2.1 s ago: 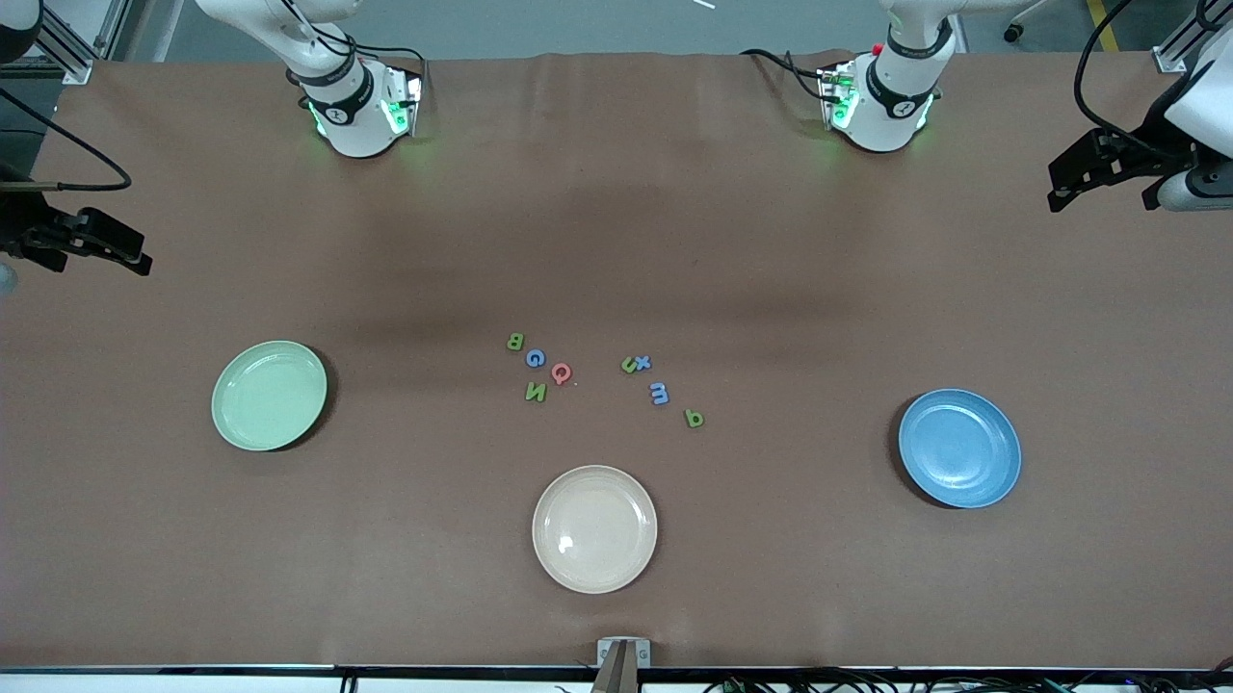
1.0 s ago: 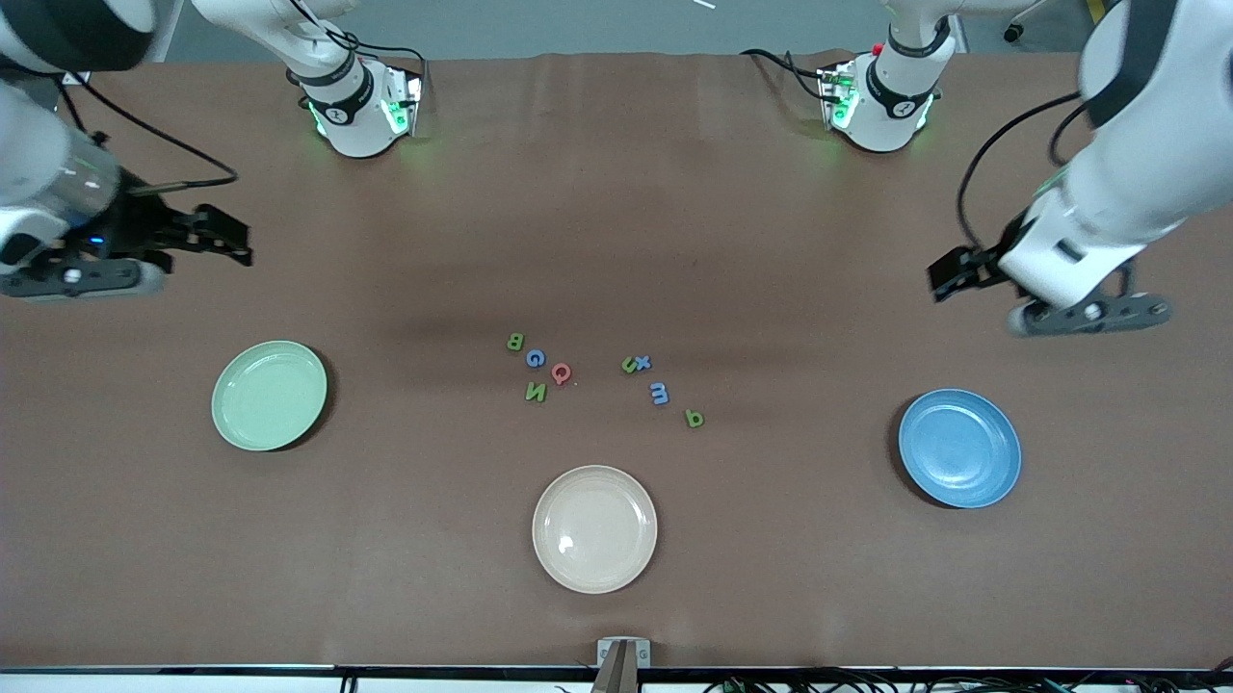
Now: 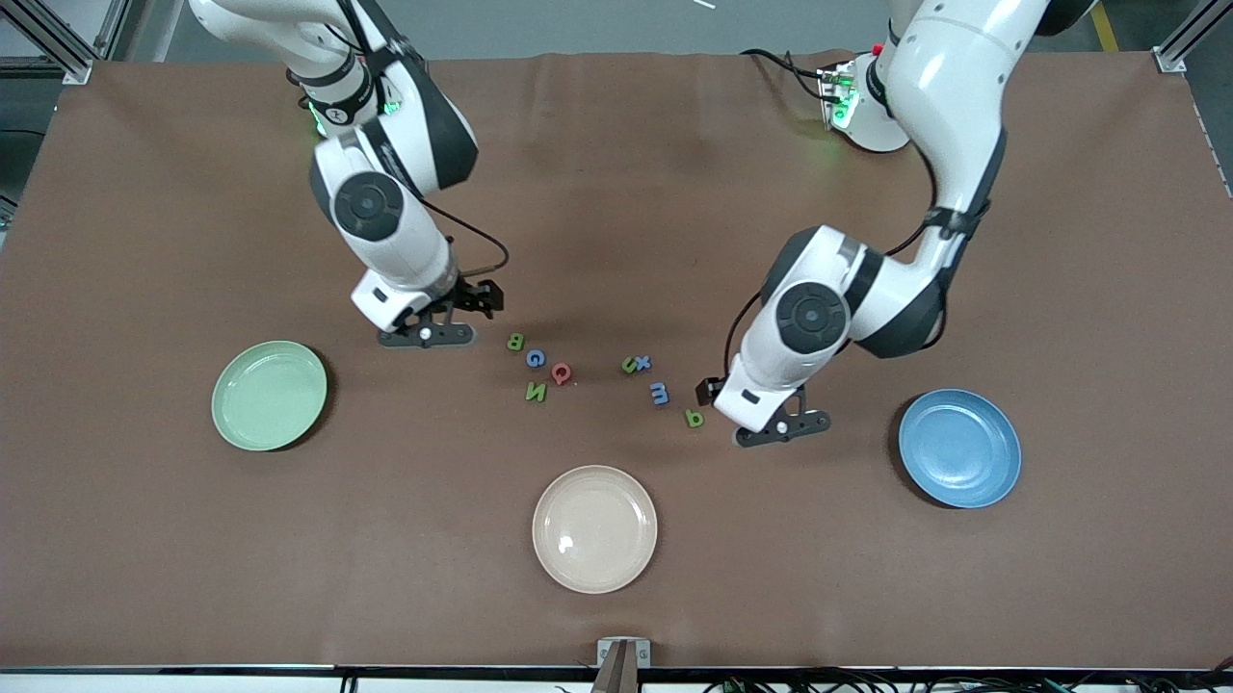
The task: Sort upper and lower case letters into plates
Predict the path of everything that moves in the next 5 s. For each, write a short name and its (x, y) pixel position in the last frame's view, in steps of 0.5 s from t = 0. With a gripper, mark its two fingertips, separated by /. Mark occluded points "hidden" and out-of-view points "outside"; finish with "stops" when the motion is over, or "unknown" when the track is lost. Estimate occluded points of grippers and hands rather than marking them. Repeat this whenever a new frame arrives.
robot's left gripper: (714, 401)/(768, 390) (684, 417)/(721, 404) (682, 422)/(715, 408) (688, 422)/(708, 414) (720, 432)/(734, 426) (861, 436)/(876, 429) (926, 425)/(940, 419) (933, 434)/(947, 428) (907, 437)/(945, 419) (780, 415)/(826, 390) (662, 404)/(700, 385)
robot's right gripper: (433, 315)/(489, 313) (467, 340)/(517, 339) (490, 331)/(538, 331) (489, 341)/(534, 342) (493, 344)/(533, 345) (500, 343)/(523, 344) (505, 343)/(519, 344) (458, 348)/(473, 349) (295, 364)/(311, 361) (245, 372)/(260, 368) (278, 377)/(292, 373)

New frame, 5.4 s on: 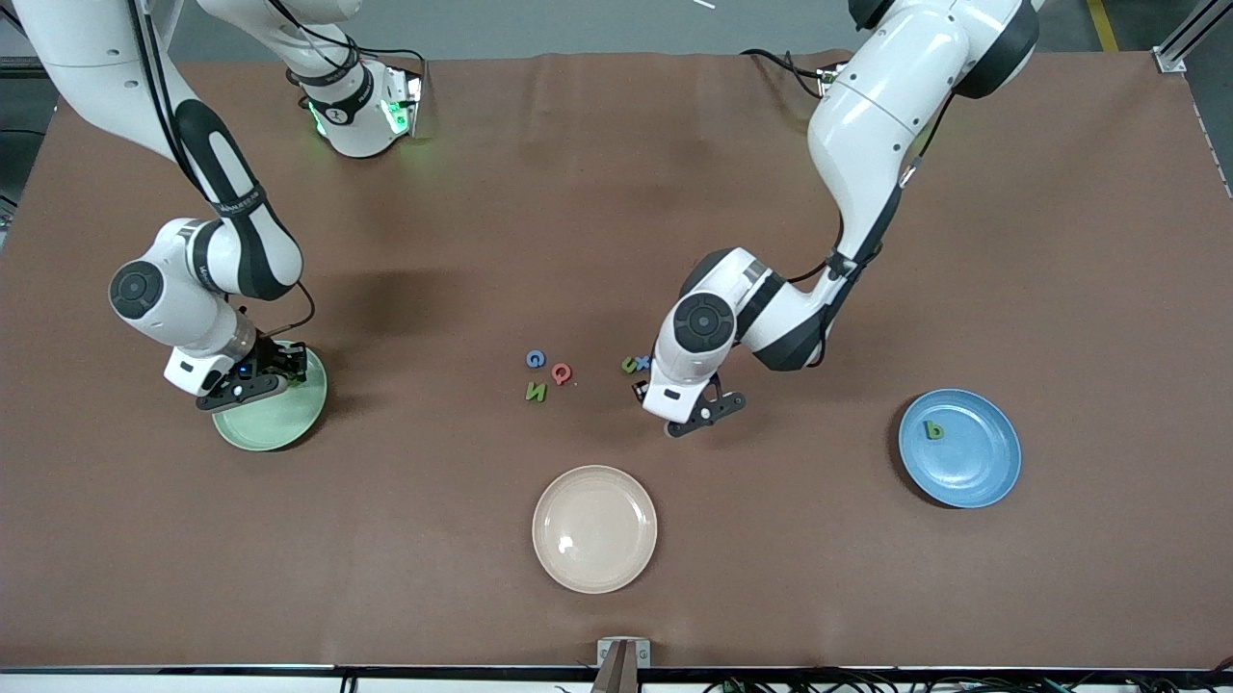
robot's left gripper: (654, 396)/(684, 383) (648, 401)/(676, 390) (654, 400)/(666, 395) (748, 441)/(760, 433) (888, 452)/(902, 444) (952, 437)/(965, 430) (960, 441)/(984, 427) (914, 436)/(960, 408) (770, 403)/(809, 367) (683, 376)/(708, 333) (648, 364)/(661, 324)
robot's right gripper: (286, 382)/(301, 377) (281, 383)/(310, 375) (300, 371)/(349, 359) (375, 352)/(426, 342) (450, 342)/(502, 334) (498, 357)/(547, 349) (517, 362)/(557, 354) (528, 363)/(546, 359) (490, 359)/(508, 356) (357, 356)/(377, 351) (256, 366)/(275, 358)

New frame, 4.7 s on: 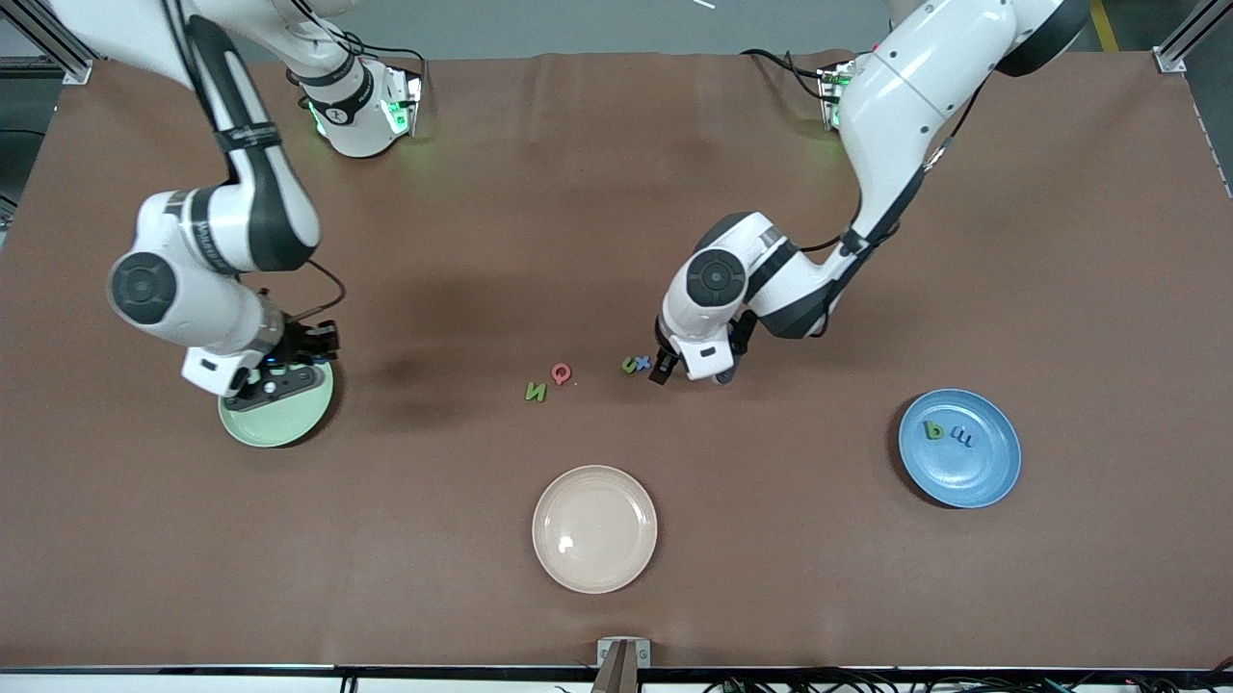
robot's left gripper: (660, 370)/(679, 327) (646, 366)/(656, 327) (644, 371)/(655, 332) (639, 373)/(648, 338) (638, 368)/(643, 352) (646, 380)/(651, 368) (700, 420)/(706, 407) (812, 434)/(820, 420) (917, 432)/(926, 419) (955, 438)/(965, 427) (935, 449)/(961, 422)
robot's right gripper: (312, 361)/(331, 354) (236, 374)/(254, 365) (261, 376)/(278, 367) (266, 378)/(283, 369) (263, 384)/(305, 364) (345, 349)/(397, 344) (472, 363)/(521, 373) (503, 380)/(547, 389) (516, 385)/(551, 391) (519, 388)/(549, 394) (524, 392)/(544, 396)

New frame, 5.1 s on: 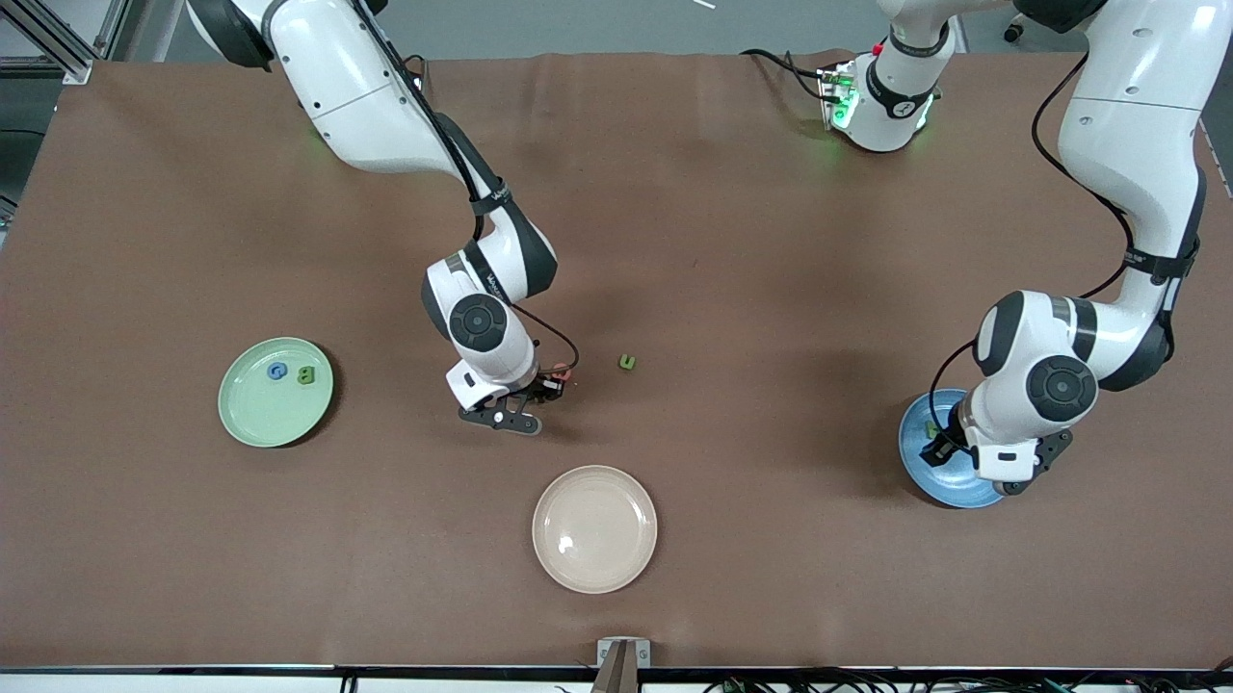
robot's left gripper: (931, 451)/(960, 421) (831, 442)/(867, 406) (714, 402)/(754, 369) (644, 385)/(674, 347) (626, 387)/(645, 354) (624, 383)/(641, 354) (620, 380)/(636, 352) (620, 376)/(634, 352) (629, 379)/(635, 368) (718, 445)/(726, 432) (829, 459)/(838, 447)
robot's right gripper: (525, 393)/(543, 396) (508, 397)/(525, 400) (404, 396)/(422, 395) (323, 400)/(341, 396) (276, 405)/(294, 400) (279, 412)/(296, 406) (280, 415)/(299, 408) (268, 409)/(315, 392) (365, 352)/(420, 351) (475, 334)/(526, 345) (528, 349)/(573, 366)

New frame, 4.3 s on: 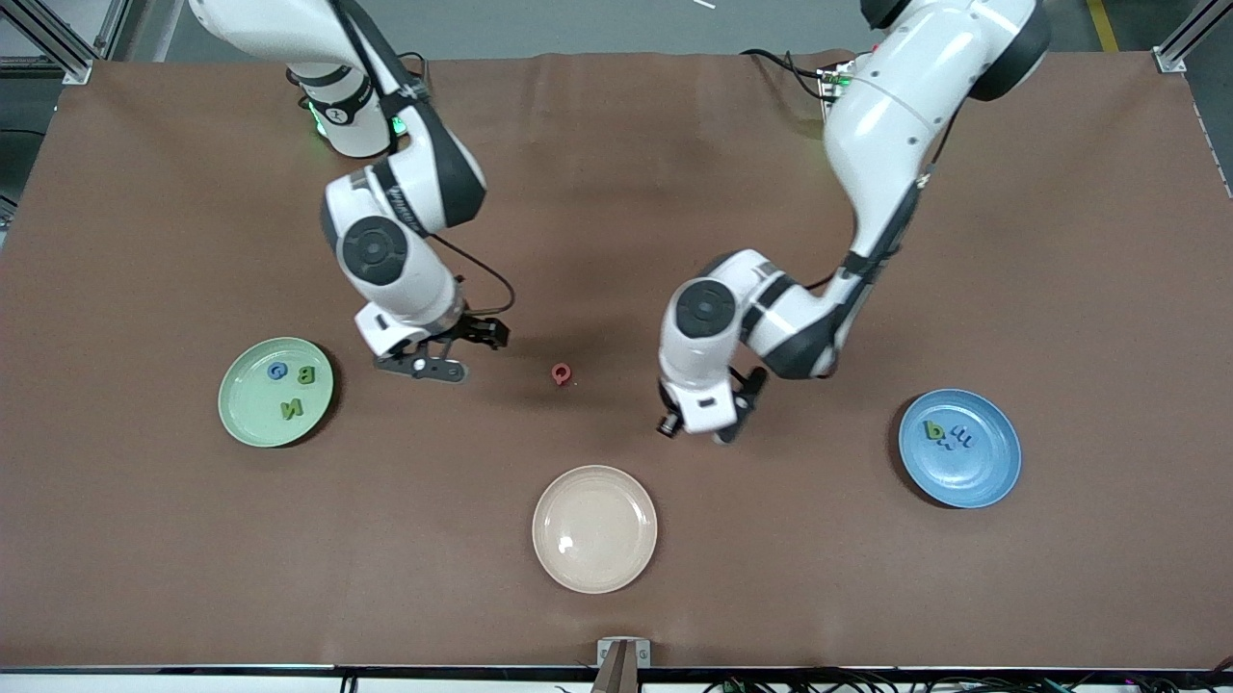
red letter Q: (561, 373) (561, 373) (561, 373) (561, 374) (562, 377) (562, 377) (559, 381) (471, 385) (322, 378) (268, 392) (251, 406)
robot's left gripper: (673, 422)/(681, 409) (791, 461)/(800, 449) (888, 457)/(898, 445) (951, 449)/(963, 438) (951, 457)/(983, 429) (995, 467)/(1052, 439) (1036, 412)/(1105, 389) (1072, 324)/(1158, 311) (1077, 236)/(1165, 230) (1058, 227)/(1145, 224) (1073, 215)/(1161, 210)
robot's right gripper: (438, 335)/(492, 343) (518, 340)/(565, 356) (534, 359)/(579, 375) (543, 360)/(581, 375) (550, 363)/(577, 372) (555, 365)/(574, 373) (552, 370)/(569, 376) (467, 374)/(487, 377) (320, 372)/(340, 369) (243, 391)/(263, 385) (238, 407)/(257, 400)

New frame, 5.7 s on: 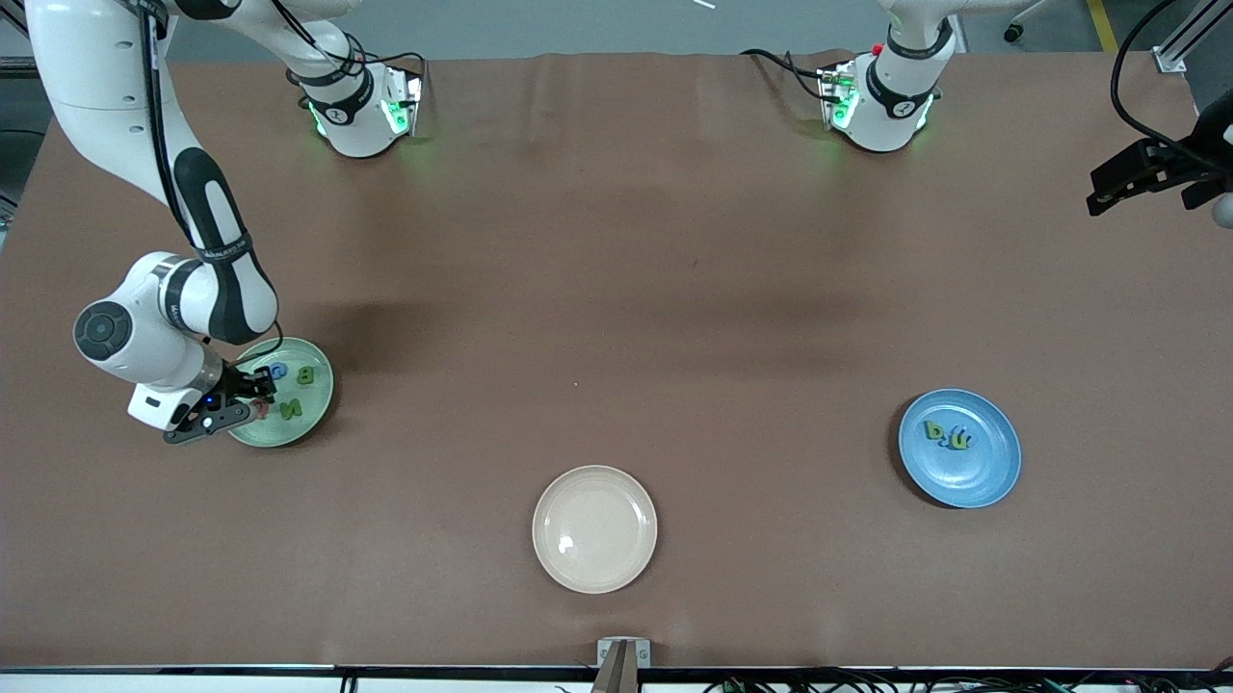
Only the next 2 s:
robot's right gripper: (243, 408)/(268, 399) (229, 403)/(280, 380) (213, 358)/(271, 350) (131, 292)/(203, 292) (78, 246)/(156, 245)

